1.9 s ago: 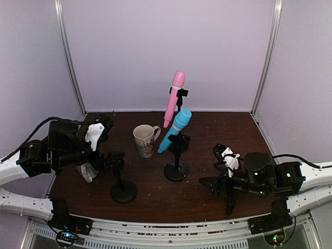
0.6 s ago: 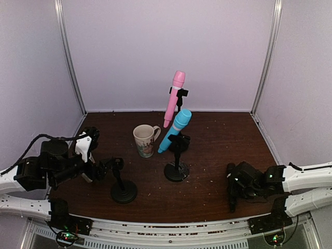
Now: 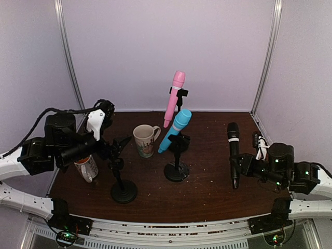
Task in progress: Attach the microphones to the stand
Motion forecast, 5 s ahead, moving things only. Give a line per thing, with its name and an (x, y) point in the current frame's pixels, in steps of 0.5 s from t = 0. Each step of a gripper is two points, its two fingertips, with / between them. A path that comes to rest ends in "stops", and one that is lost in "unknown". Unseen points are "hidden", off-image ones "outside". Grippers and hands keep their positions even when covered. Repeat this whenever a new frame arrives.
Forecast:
black microphone: (234, 154) (216, 156) (200, 160) (194, 165) (188, 170) (180, 167) (184, 155) (189, 144) (192, 141) (178, 151) (164, 174)
robot's left gripper: (112, 122)/(130, 137) (172, 127)/(187, 147) (195, 127)/(207, 141) (201, 133)/(207, 144) (197, 143)/(202, 156) (188, 136)/(196, 155) (167, 136)/(176, 157) (180, 157)/(186, 175) (185, 161)/(189, 176) (175, 168)/(178, 176) (153, 186)/(155, 194)
robot's right gripper: (231, 158)/(236, 159) (219, 164)/(222, 161) (200, 175)/(202, 169) (193, 179)/(196, 172) (182, 179)/(189, 165) (178, 176)/(182, 169) (186, 156)/(190, 150) (182, 154)/(186, 148) (185, 152)/(188, 147) (186, 164)/(193, 152) (196, 171)/(205, 151)

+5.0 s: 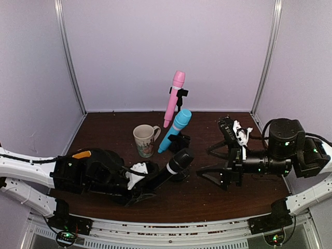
black microphone: (164, 174) (169, 183) (170, 186) (179, 179) (186, 174) (184, 177) (181, 178) (180, 180) (183, 172) (190, 158) (196, 153)
black microphone stand: (122, 184) (122, 184) (122, 184) (122, 184) (122, 184) (122, 184) (122, 184) (122, 184) (127, 184) (135, 185) (142, 186)
robot's left gripper: (153, 185)/(155, 193) (155, 194)/(156, 202) (156, 194)/(157, 203) (150, 179)/(154, 197) (111, 144)/(127, 159) (111, 162)/(125, 177) (108, 169)/(123, 179) (111, 169)/(123, 177) (117, 168)/(121, 171) (132, 172)/(136, 176) (146, 174)/(149, 178)
robot's right gripper: (197, 172)/(206, 151) (178, 187)/(188, 165) (173, 187)/(180, 170) (176, 181)/(180, 172) (191, 177)/(195, 169) (186, 177)/(191, 169) (185, 178)/(190, 170) (181, 179)/(186, 172) (182, 179)/(187, 171) (195, 157)/(200, 150) (195, 156)/(201, 150)

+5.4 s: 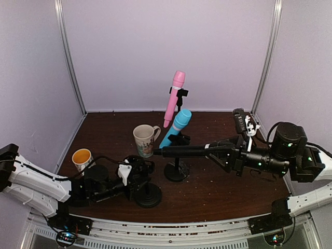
black microphone: (200, 150) (193, 162) (182, 163) (178, 163) (175, 163) (172, 163) (169, 162) (164, 160) (158, 160) (154, 161) (150, 161)
black microphone stand: (147, 187) (149, 186) (149, 186) (149, 184) (150, 182) (151, 180) stops
robot's left gripper: (146, 173)/(149, 177) (147, 172)/(150, 176) (148, 173)/(151, 177) (149, 174)/(153, 178) (151, 174)/(155, 179) (153, 166)/(156, 170) (152, 166)/(156, 169) stops
robot's right gripper: (205, 151)/(210, 145) (197, 163)/(202, 157) (187, 165)/(192, 157) (176, 165)/(181, 155) (175, 164)/(182, 155) (181, 168)/(187, 157) (176, 170)/(183, 160) (171, 167)/(179, 160) (165, 168)/(173, 160) (164, 170)/(171, 161) (157, 171)/(163, 160)

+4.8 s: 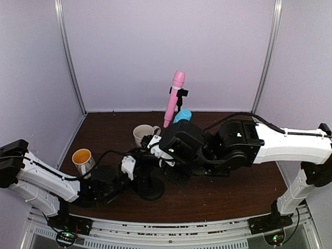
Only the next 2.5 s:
black microphone: (150, 161) hidden (139, 160) (135, 155) (131, 149) (127, 143)
black microphone stand: (149, 179) (149, 179) (144, 176) (139, 171) (134, 166) (129, 162)
robot's left gripper: (149, 165)/(153, 168) (149, 165)/(153, 169) (146, 163)/(150, 167) (130, 142)/(134, 146) (131, 148)/(135, 151) (113, 142)/(130, 153)
robot's right gripper: (162, 170)/(168, 160) (155, 170)/(160, 159) (157, 183)/(171, 157) (181, 170)/(199, 146) (206, 150)/(227, 136) (216, 139)/(238, 129)

